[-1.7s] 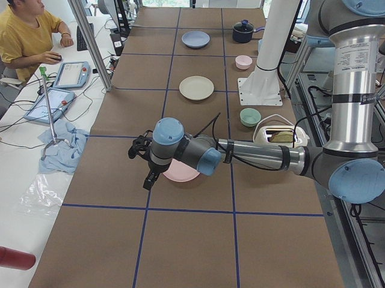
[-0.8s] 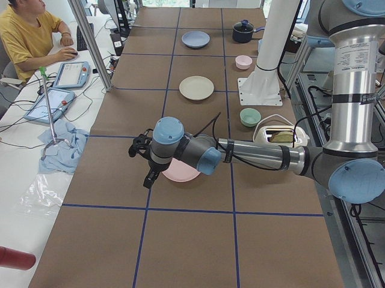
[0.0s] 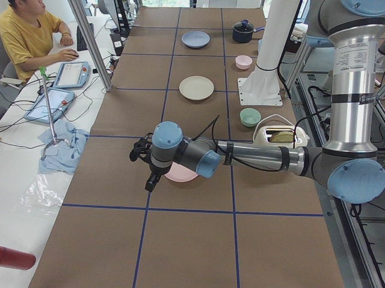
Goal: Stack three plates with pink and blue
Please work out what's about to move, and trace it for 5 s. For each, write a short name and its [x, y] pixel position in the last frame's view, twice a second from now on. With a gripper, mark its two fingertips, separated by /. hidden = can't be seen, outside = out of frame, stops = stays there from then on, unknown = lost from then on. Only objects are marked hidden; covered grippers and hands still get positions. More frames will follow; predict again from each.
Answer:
pink plate: [182, 163] [182, 163] [182, 163] [182, 163] [182, 163] [182, 162] [184, 160] [186, 158] [188, 145] [192, 117] [196, 90]
robot's left gripper: [151, 188]/[162, 170] [158, 186]/[168, 169] [173, 186]/[180, 169] [177, 189]/[183, 172] [176, 192]/[182, 175] [177, 189]/[183, 173] [179, 187]/[183, 175] [181, 182]/[182, 181] [183, 161]/[183, 160] [183, 137]/[184, 136] [190, 109]/[190, 109]

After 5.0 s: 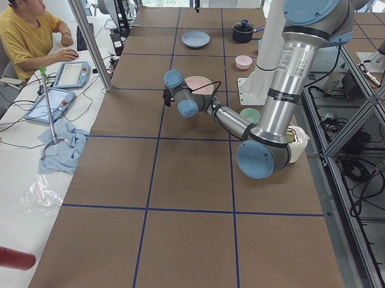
robot's left gripper: [192, 107]/[192, 106] [202, 97]/[202, 96] [203, 95]/[203, 94] [201, 95]/[201, 94] [200, 94]/[200, 93] [200, 93]/[200, 92] [199, 93]/[199, 85] [191, 92]/[191, 83] [182, 97]/[182, 89] stops
robot's right gripper: [199, 13]/[198, 11] [199, 14]/[198, 11] [199, 14]/[198, 12] [199, 15]/[197, 12] [199, 15]/[197, 12] [199, 15]/[197, 13] [199, 17]/[198, 14] [198, 26]/[198, 23] [200, 33]/[201, 30] [199, 35]/[201, 31] [199, 36]/[200, 33]

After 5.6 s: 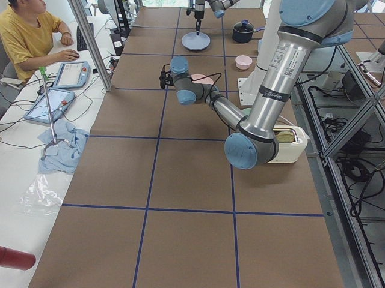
blue plate: [196, 41] [187, 41] [183, 54] [181, 67] [186, 72] [192, 78] [197, 82] stops
robot's left gripper: [181, 97]/[182, 88] [181, 97]/[181, 88] [178, 105]/[179, 97] [177, 111]/[179, 103] [177, 112]/[179, 104] [177, 112]/[179, 104] [177, 113]/[179, 104] [177, 112]/[179, 104] [175, 115]/[177, 107] [169, 135]/[173, 126] [162, 160]/[169, 151]
robot's right gripper: [199, 35]/[199, 35] [192, 36]/[192, 36] [184, 44]/[184, 44] [189, 63]/[189, 63] [197, 71]/[197, 71] [200, 73]/[200, 73] [201, 73]/[201, 73] [199, 73]/[202, 71] [195, 62]/[199, 60] [193, 46]/[195, 43] [196, 28]/[197, 24]

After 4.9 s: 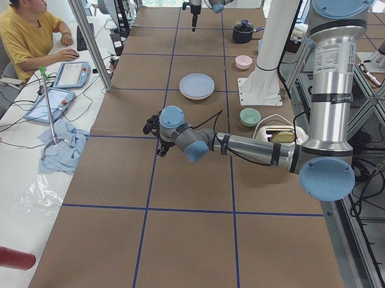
robot's left gripper: [163, 155]/[170, 146] [157, 175]/[165, 165] [157, 188]/[166, 175] [154, 197]/[165, 178] [146, 203]/[157, 184] [146, 203]/[156, 185] [147, 204]/[158, 185] [147, 202]/[158, 184] [148, 202]/[159, 183] [149, 196]/[160, 177] [150, 196]/[161, 177]
robot's right gripper: [195, 31]/[196, 27] [199, 22]/[199, 18] [201, 19]/[201, 16] [202, 18]/[201, 14] [200, 18]/[199, 14] [196, 13]/[194, 8] stops

